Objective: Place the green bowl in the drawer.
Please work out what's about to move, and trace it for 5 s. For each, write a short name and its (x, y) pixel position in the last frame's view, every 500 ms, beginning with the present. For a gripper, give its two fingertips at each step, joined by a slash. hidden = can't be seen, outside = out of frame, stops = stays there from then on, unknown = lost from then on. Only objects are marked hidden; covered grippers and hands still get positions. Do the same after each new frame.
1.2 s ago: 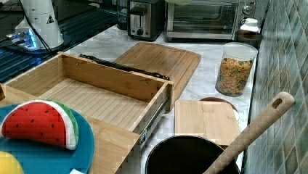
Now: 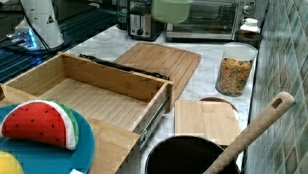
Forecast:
green bowl: (172, 7) (143, 20) (113, 33) (103, 47) (103, 61) (98, 74) (91, 85) (86, 93) (84, 97) stops
black robot gripper: outside outside (81, 36)/(85, 35) (83, 45)/(87, 44) (83, 60)/(87, 60) (79, 74)/(83, 73) (73, 86)/(77, 86) (69, 95)/(73, 95) (67, 98)/(74, 100) (66, 95)/(79, 102) (65, 91)/(84, 99)

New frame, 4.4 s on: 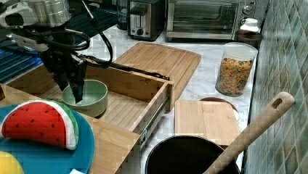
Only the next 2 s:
black robot gripper: (66, 96)/(78, 102) (65, 92)/(83, 100) (64, 87)/(88, 97) stops

